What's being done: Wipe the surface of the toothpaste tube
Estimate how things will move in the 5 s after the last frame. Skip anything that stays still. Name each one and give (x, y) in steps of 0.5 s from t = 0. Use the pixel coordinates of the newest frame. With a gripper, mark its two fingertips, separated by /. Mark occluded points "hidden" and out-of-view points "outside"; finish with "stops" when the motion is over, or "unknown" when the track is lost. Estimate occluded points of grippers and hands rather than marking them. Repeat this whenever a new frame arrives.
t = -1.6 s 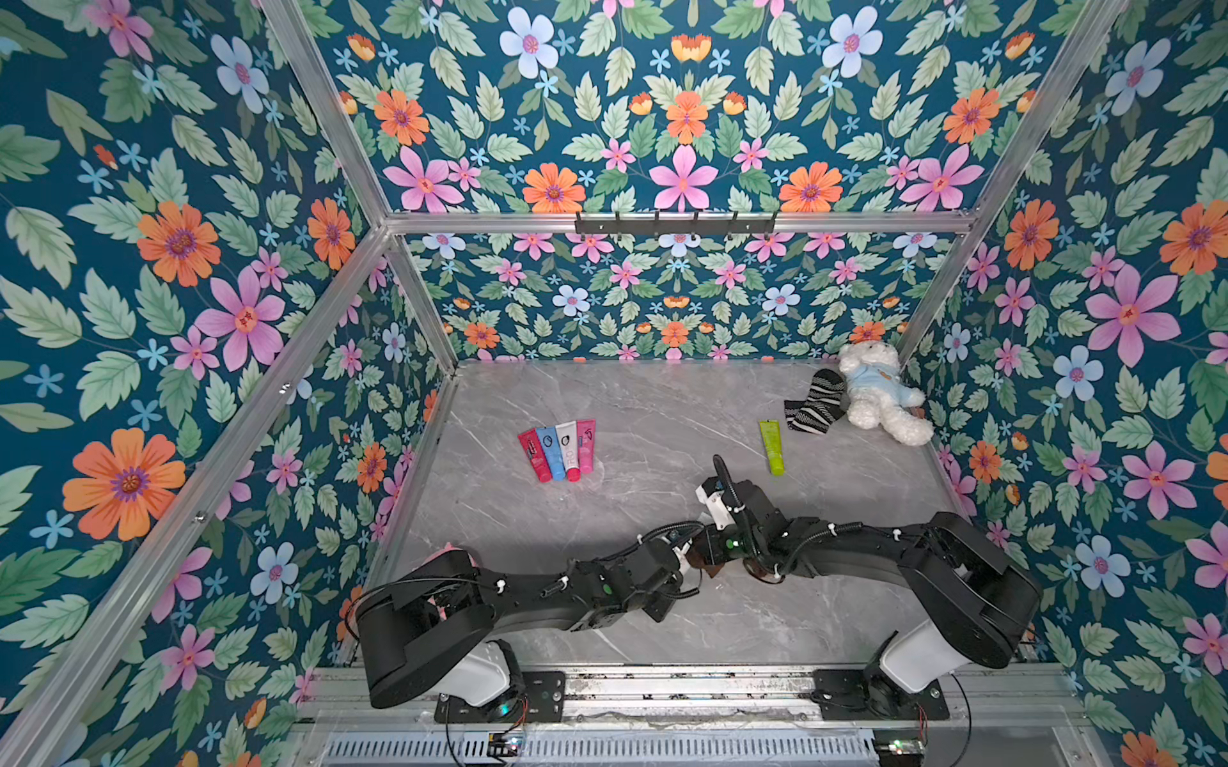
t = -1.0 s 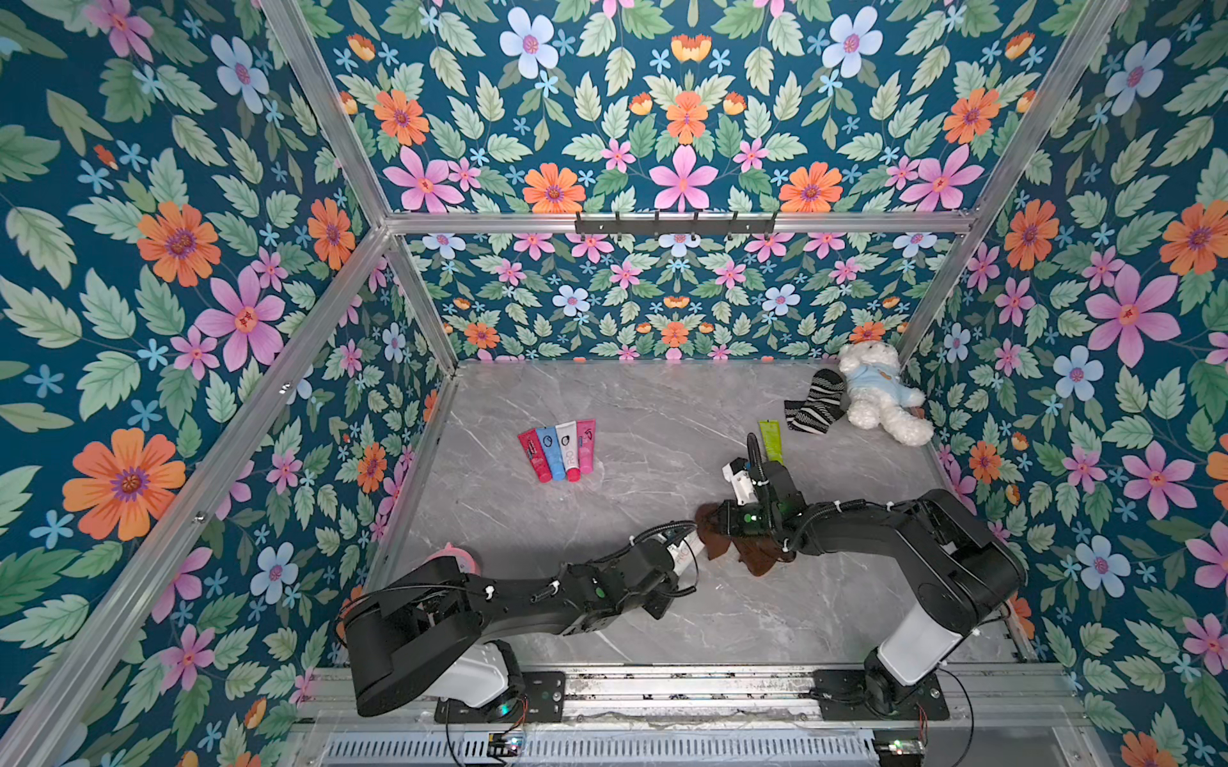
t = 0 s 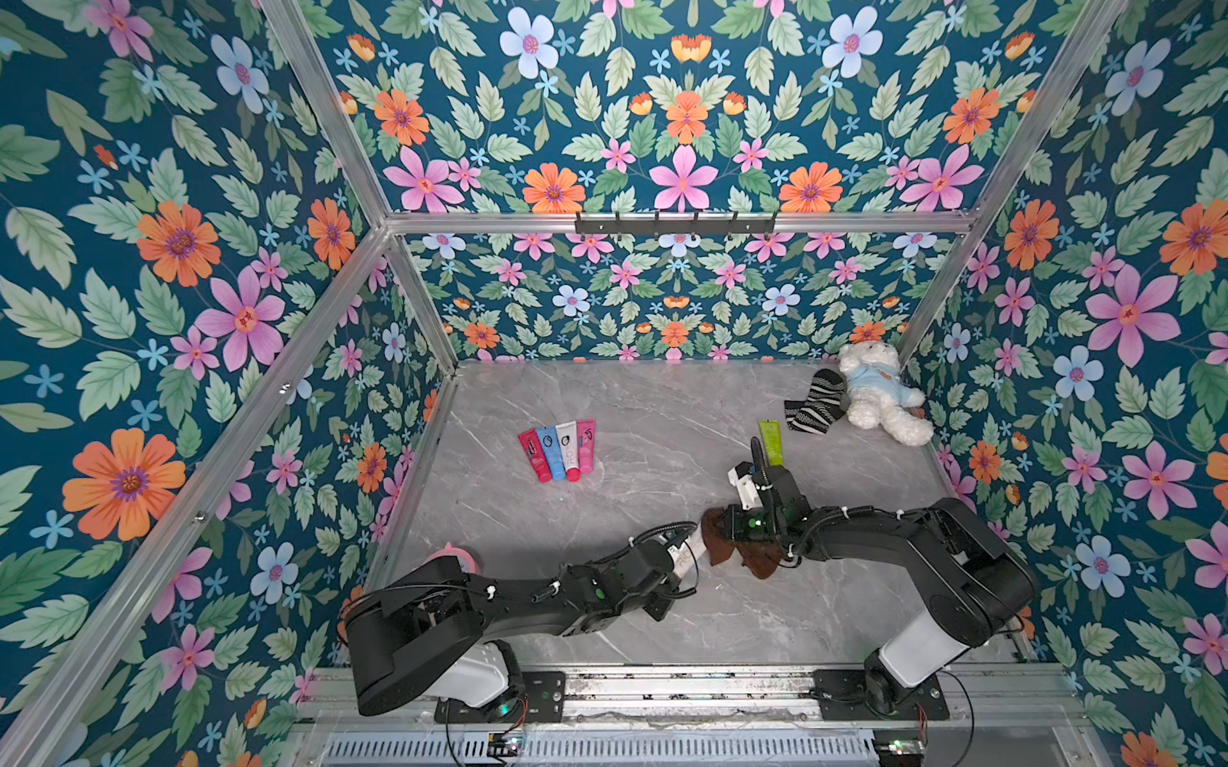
brown cloth: (741, 543) (737, 547) (734, 551) (735, 551) (738, 550) (739, 552) (748, 553) (766, 558) (766, 566) stops
robot's left gripper: (669, 575)/(678, 582) (667, 580)/(676, 587) (668, 572)/(677, 579) (668, 577)/(677, 584) (669, 575)/(678, 582) (674, 579)/(683, 586) (673, 579)/(681, 586) (645, 568)/(655, 573) (660, 557)/(686, 566) (650, 529)/(666, 529) (660, 543)/(672, 544)
robot's right gripper: (716, 523)/(716, 523) (691, 560)/(691, 560) (710, 530)/(710, 530) (691, 559)/(691, 559) (721, 527)/(721, 527) (696, 544)/(696, 544) (720, 530)/(720, 530) (741, 557)/(742, 557) (752, 571)/(753, 571) stops

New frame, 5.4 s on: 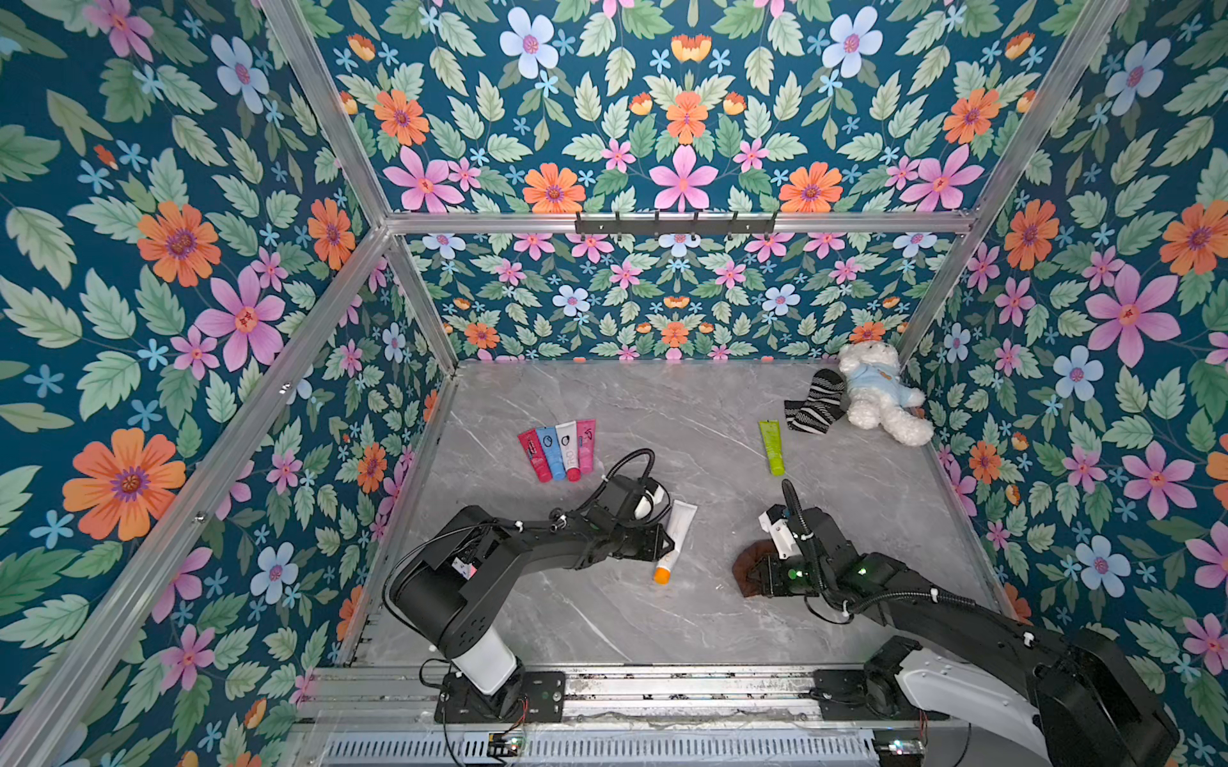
white toothpaste tube with orange cap: (673, 541) (656, 528) (645, 519) (654, 525) (664, 531) (669, 531) (687, 538) (708, 550) stops
robot's left gripper: (666, 546)/(672, 547) (648, 520)/(650, 521) (628, 521)/(635, 524) (645, 526)/(660, 533) (621, 546)/(652, 555) (641, 566)/(657, 572) (664, 568)/(672, 574) (682, 576)/(690, 584) stops
robot's right gripper: (747, 575)/(747, 575) (746, 575)/(747, 575) (747, 574)/(747, 574) (748, 575)/(748, 575) (748, 576)/(748, 576) (746, 577)/(747, 577) (749, 561)/(749, 561) (738, 542)/(738, 542) (723, 531)/(723, 531) (706, 550)/(706, 550) (729, 538)/(729, 538)

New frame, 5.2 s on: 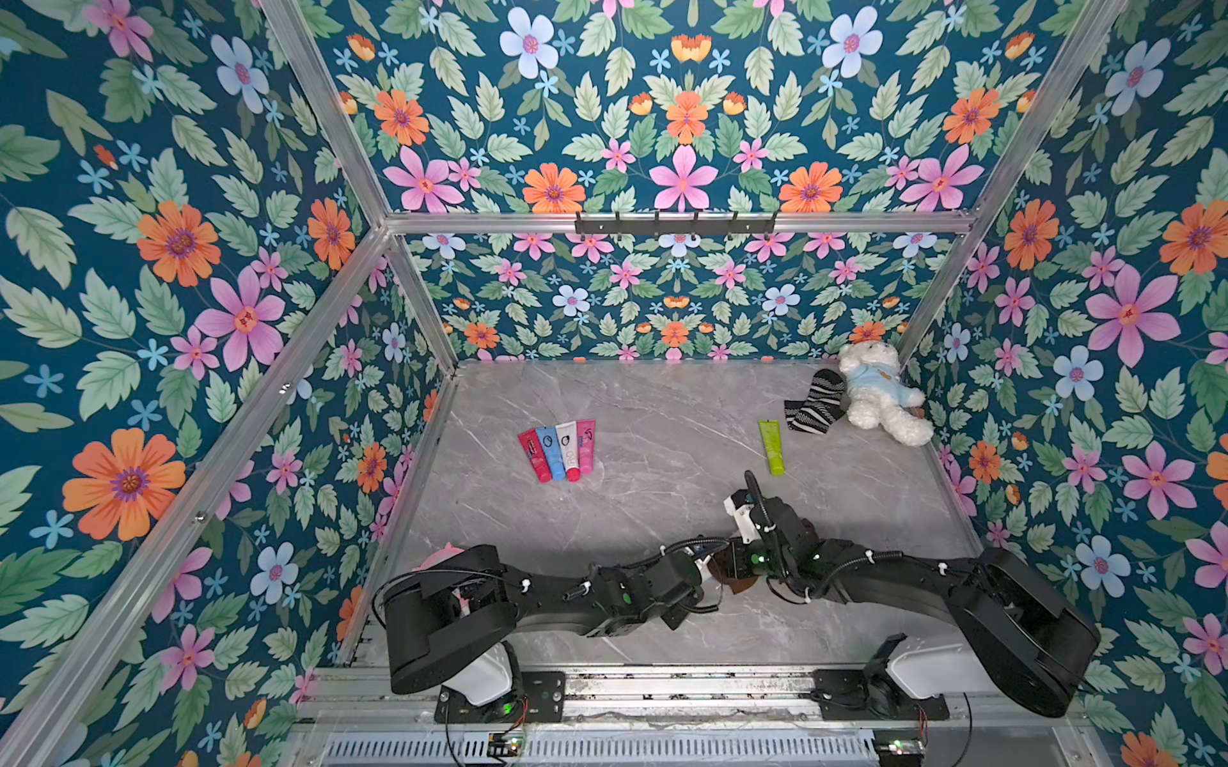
white toothpaste tube with orange cap: (710, 552) (710, 546) (708, 550) (706, 546) (708, 551) (707, 552) (707, 552) (707, 542) (708, 516) (711, 469) (734, 452)
brown cloth: (754, 558) (764, 560) (760, 552) (766, 549) (760, 551) (756, 554) (754, 557) (757, 559) (767, 560) (777, 568) (775, 571)
robot's left gripper: (682, 578)/(689, 586) (681, 574)/(689, 582) (683, 575)/(691, 583) (681, 574)/(689, 582) (685, 575)/(693, 583) (686, 577)/(694, 585) (686, 577)/(694, 585) (685, 578)/(693, 586) (687, 541)/(697, 546) (704, 482)/(714, 482) (728, 471)/(737, 470)
robot's right gripper: (715, 557)/(716, 557) (736, 549)/(736, 549) (725, 538)/(725, 538) (723, 547)/(723, 547) (714, 542)/(714, 542) (720, 535)/(721, 535) (723, 548)/(723, 548) (720, 545)/(720, 545) (750, 554)/(751, 554) (762, 577)/(762, 577) (760, 580)/(760, 580)

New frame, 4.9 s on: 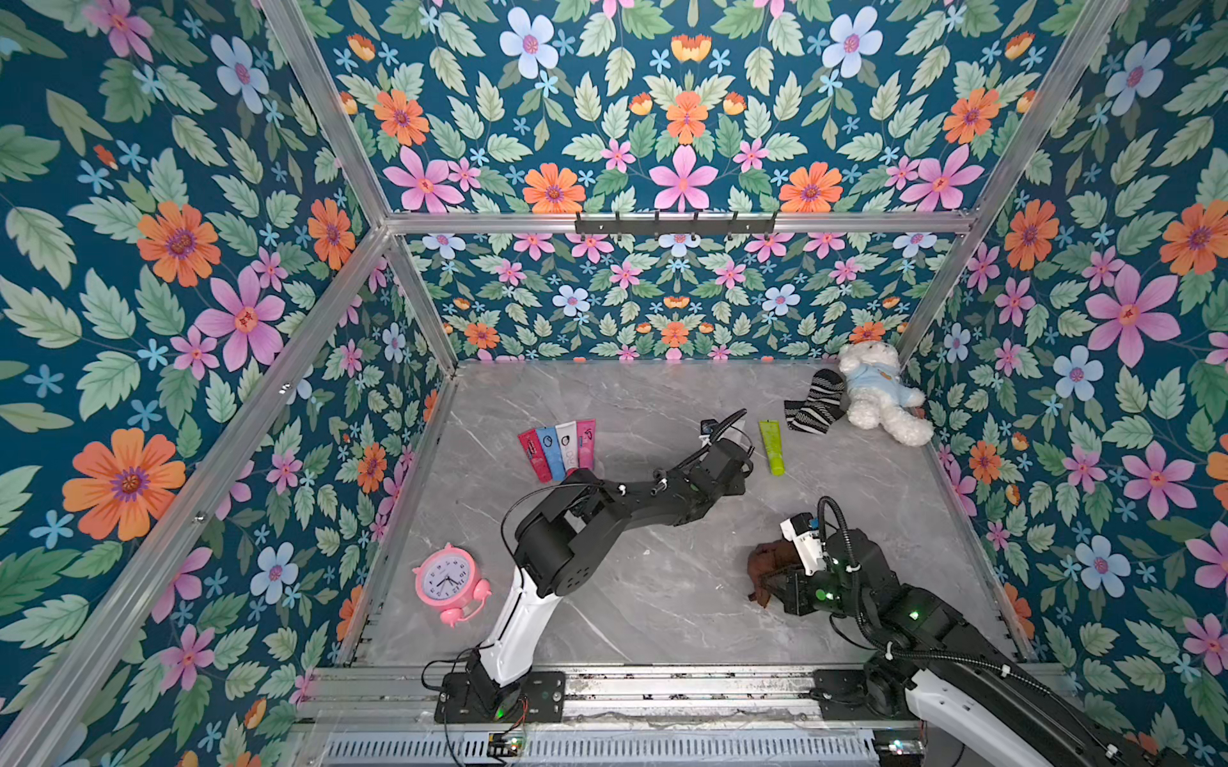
robot's left gripper: (724, 467)/(733, 467) (742, 472)/(756, 470) (715, 438)/(744, 433) (732, 451)/(759, 447) (745, 452)/(769, 447) (748, 454)/(772, 450) (697, 431)/(727, 432) (576, 453)/(608, 451) (578, 454)/(600, 453) (582, 461)/(600, 460) (594, 467)/(603, 467)

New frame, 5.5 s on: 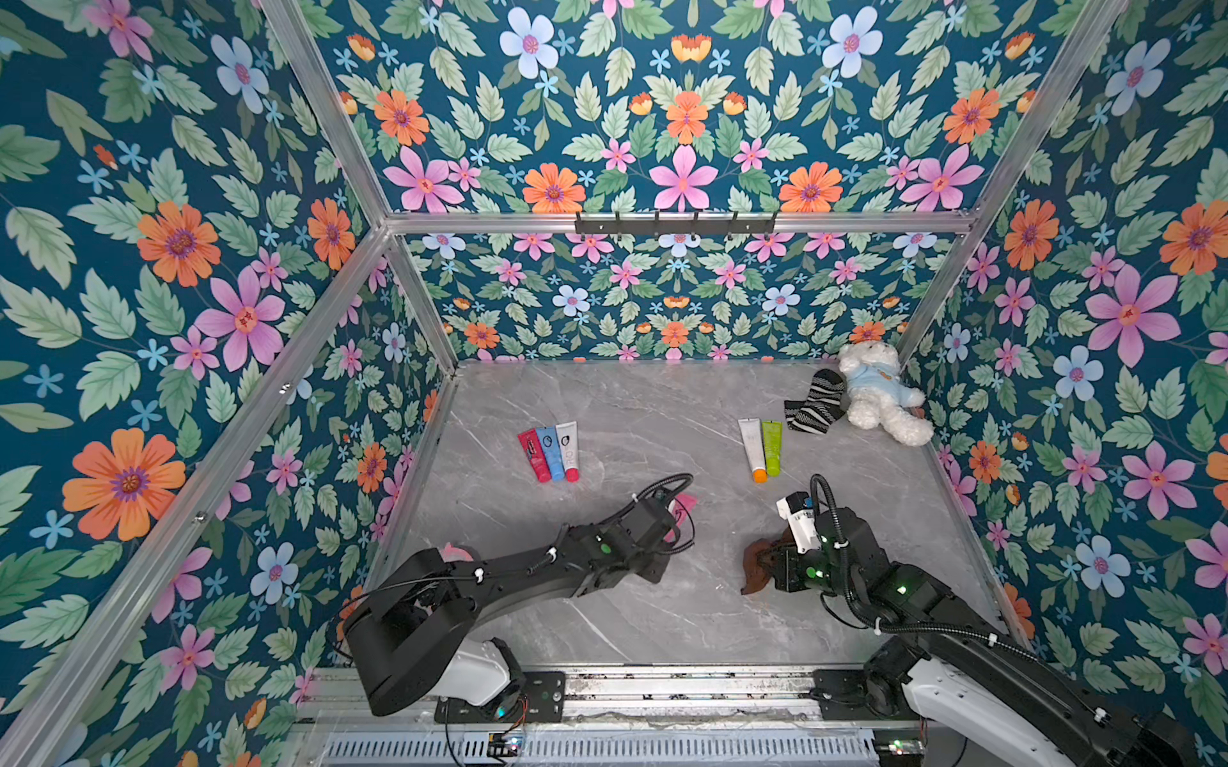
pink toothpaste tube: (672, 518) (684, 545) (693, 562) hidden (697, 562) hidden (697, 562) stops
brown cloth: (769, 564) (754, 560) (745, 558) (755, 553) (752, 554) (749, 555) stops
robot's left gripper: (651, 544)/(661, 550) (670, 575)/(679, 583) (671, 575)/(680, 584) (666, 575)/(675, 583) (676, 573)/(686, 582) (676, 576)/(685, 585) stops
robot's right gripper: (757, 557)/(757, 557) (725, 549)/(725, 548) (705, 552)/(705, 552) (694, 552)/(694, 552) (718, 537)/(718, 537) (693, 562)/(693, 562) (709, 548)/(709, 548) (711, 559)/(711, 559) (700, 570)/(700, 570) (724, 548)/(724, 548) (702, 560)/(702, 560)

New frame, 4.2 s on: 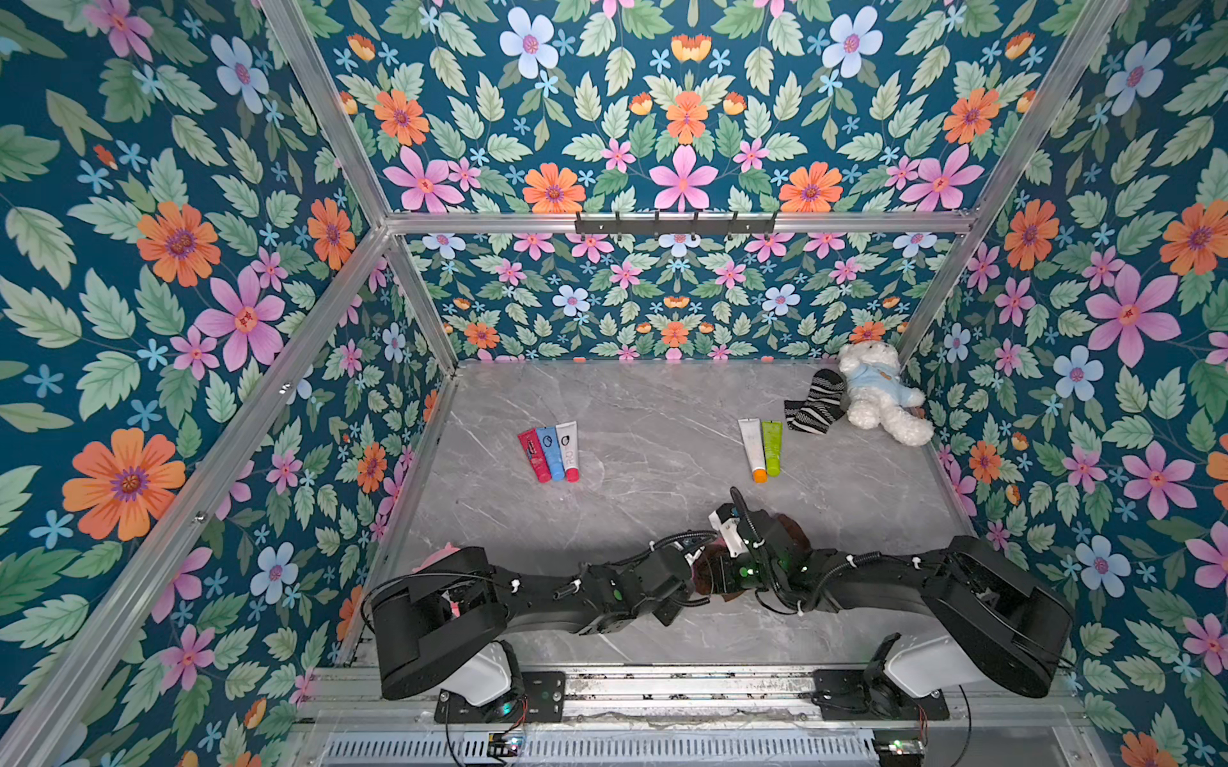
robot's left gripper: (676, 578)/(685, 587) (682, 576)/(691, 584) (682, 579)/(691, 588) (687, 578)/(696, 587) (683, 574)/(692, 583) (666, 567)/(677, 573) (677, 566)/(702, 575) (664, 550)/(680, 552) (680, 558)/(692, 560) (674, 547)/(674, 547) (618, 536)/(618, 536)
robot's right gripper: (701, 570)/(701, 570) (717, 551)/(717, 551) (704, 557)/(704, 557) (720, 553)/(720, 553) (721, 569)/(721, 569) (752, 552)/(752, 552) (768, 569)/(768, 569) stops

